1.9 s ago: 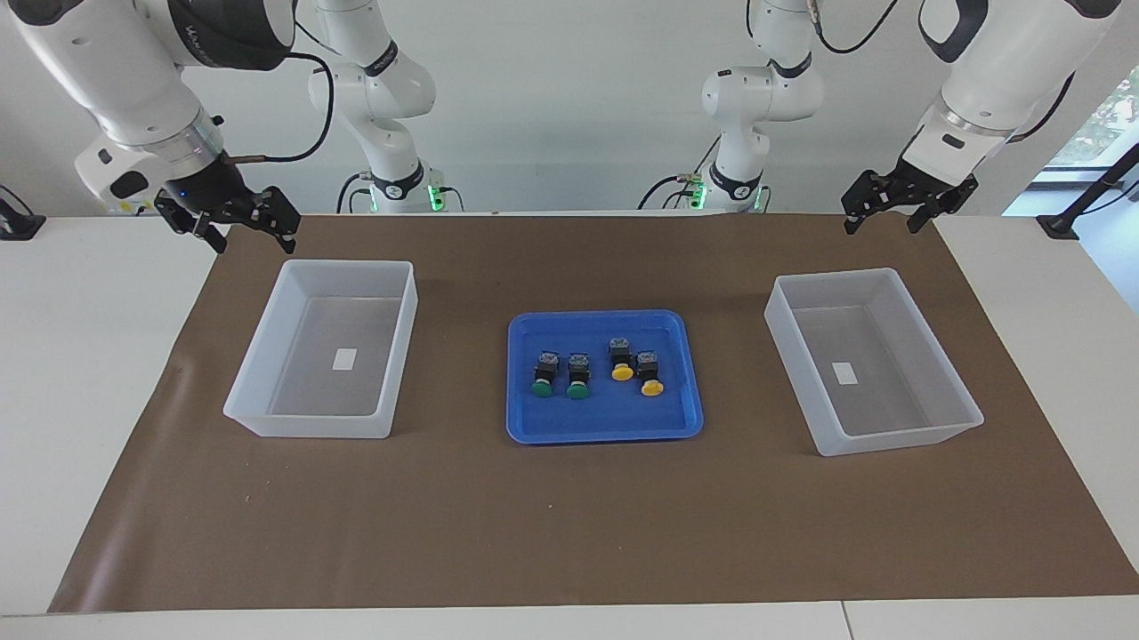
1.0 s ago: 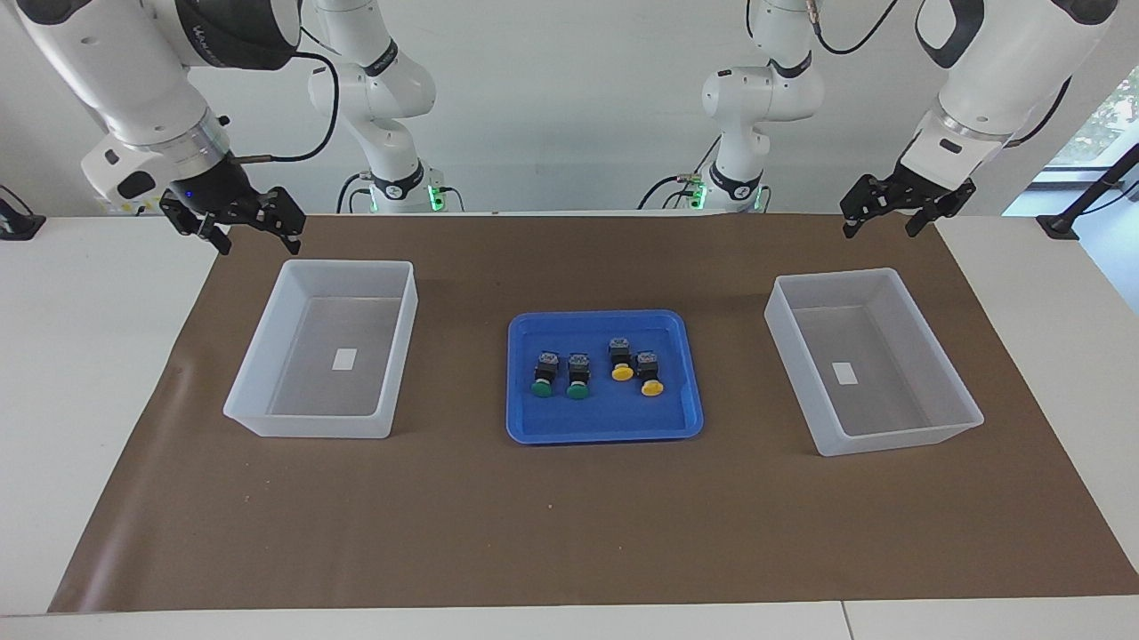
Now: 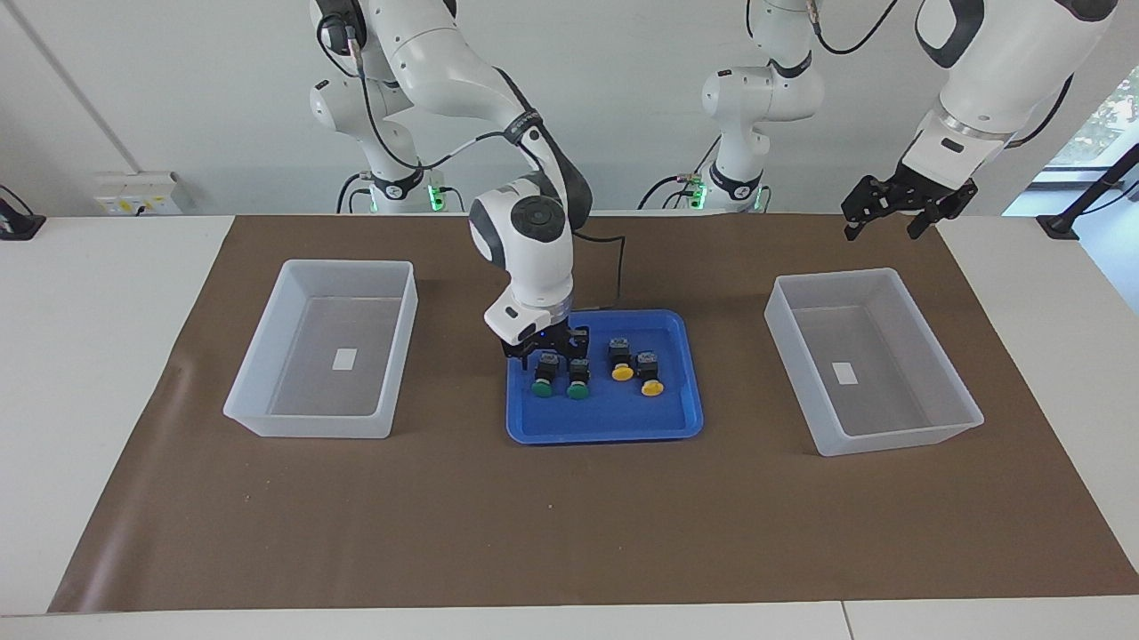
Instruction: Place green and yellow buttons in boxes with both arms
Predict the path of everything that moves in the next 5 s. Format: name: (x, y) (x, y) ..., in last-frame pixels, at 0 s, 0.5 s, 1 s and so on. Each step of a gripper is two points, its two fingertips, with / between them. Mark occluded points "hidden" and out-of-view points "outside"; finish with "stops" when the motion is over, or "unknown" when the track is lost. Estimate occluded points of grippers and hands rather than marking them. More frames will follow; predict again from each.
green button: (545, 375) (545, 375) (545, 375) (542, 368) (436, 340) (361, 340) (332, 352) stops
yellow button: (621, 359) (621, 359) (621, 359) (621, 359) (621, 359) (621, 359) (621, 359) (621, 359) (621, 359) (619, 359) (638, 340)
robot's left gripper: (852, 234)/(910, 232) (852, 235)/(910, 233) (846, 242)/(905, 241) (784, 272)/(840, 271) (766, 285)/(821, 284) (645, 330)/(695, 326) (591, 345)/(633, 343) (591, 353)/(630, 351) (593, 352)/(631, 351) (600, 352)/(619, 351) (604, 346)/(623, 345)
robot's right gripper: (527, 368)/(564, 369) (531, 370)/(562, 371) (532, 369)/(561, 370) (536, 366)/(557, 367) (443, 326)/(468, 325) (315, 333)/(339, 331) (319, 346)/(340, 343) (319, 348)/(345, 344) (296, 337)/(348, 329) (300, 333)/(353, 324) (332, 325)/(388, 316)

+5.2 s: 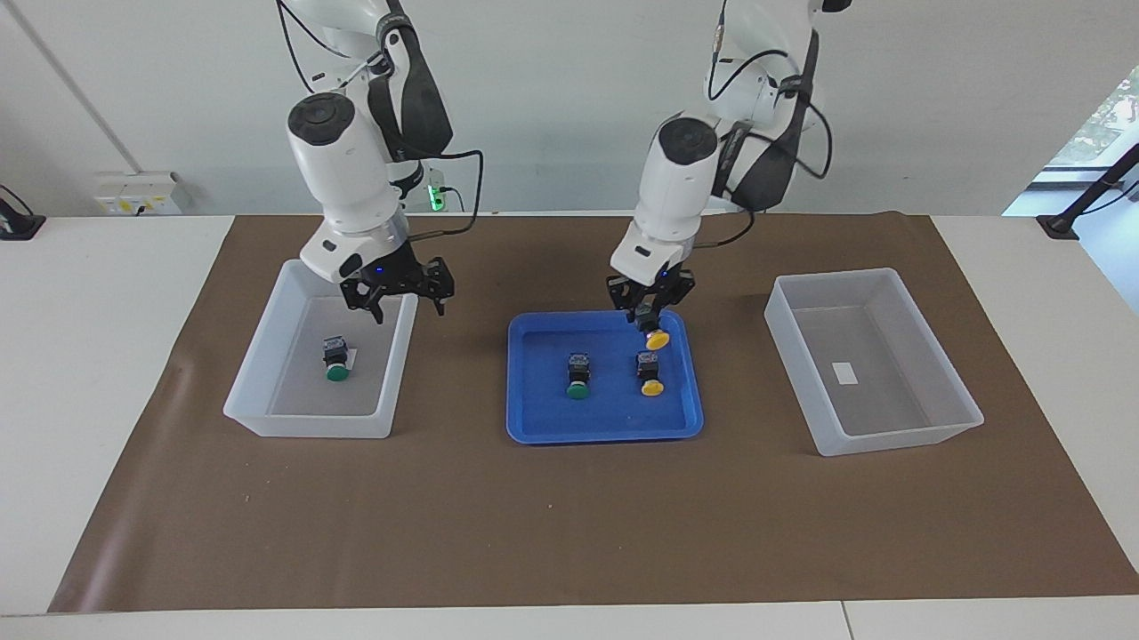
green button: (578, 375) (578, 375) (578, 375) (578, 375) (577, 375) (575, 372) (532, 344) (378, 312) (355, 337) stops
yellow button: (651, 327) (756, 313) (871, 340) (849, 357) (835, 361) (827, 363) stops
robot's left gripper: (629, 320)/(650, 318) (820, 302)/(842, 301) (847, 334)/(868, 334) (819, 346)/(838, 346) (809, 351)/(828, 351) (803, 348)/(845, 349) (838, 316)/(890, 320) (734, 322)/(789, 322) (632, 364)/(680, 365) (622, 372)/(666, 372) (621, 368)/(661, 369)
robot's right gripper: (380, 320)/(436, 313) (467, 334)/(520, 328) (552, 364)/(600, 360) (558, 383)/(594, 380) (560, 380)/(592, 378) (564, 370)/(585, 369) (418, 309)/(443, 306) (329, 326)/(352, 319) (345, 343)/(366, 335) stops

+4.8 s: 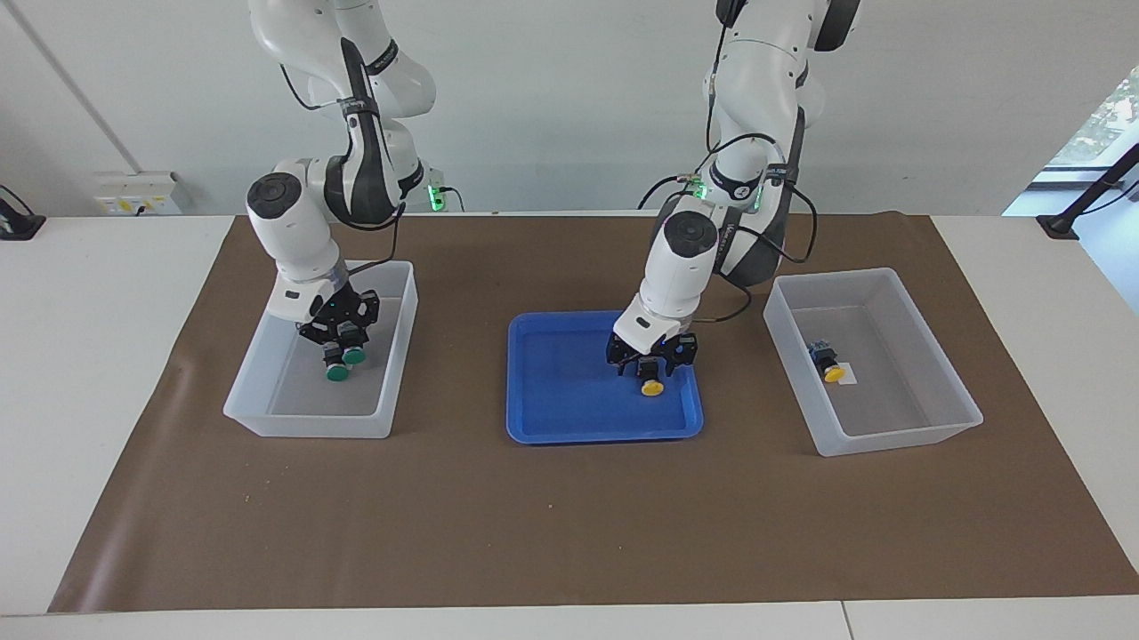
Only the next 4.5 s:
yellow button: (650, 373) (659, 369) (716, 343) (792, 323) (899, 326) (895, 338) (869, 342) (860, 343) stops
robot's left gripper: (621, 370)/(663, 371) (628, 369)/(650, 369) (638, 363)/(659, 363) (791, 309)/(815, 307) (894, 323)/(915, 321) (852, 337)/(871, 335) (844, 339)/(862, 337) (843, 340)/(872, 337) (890, 320)/(940, 316) (875, 250)/(932, 250)
robot's right gripper: (341, 349)/(361, 341) (342, 349)/(362, 341) (355, 347)/(375, 340) (352, 347)/(373, 340) (324, 338)/(373, 321) (288, 284)/(348, 265) (269, 235)/(334, 224) (247, 230)/(311, 223) (245, 230)/(309, 226) (231, 241)/(295, 238)

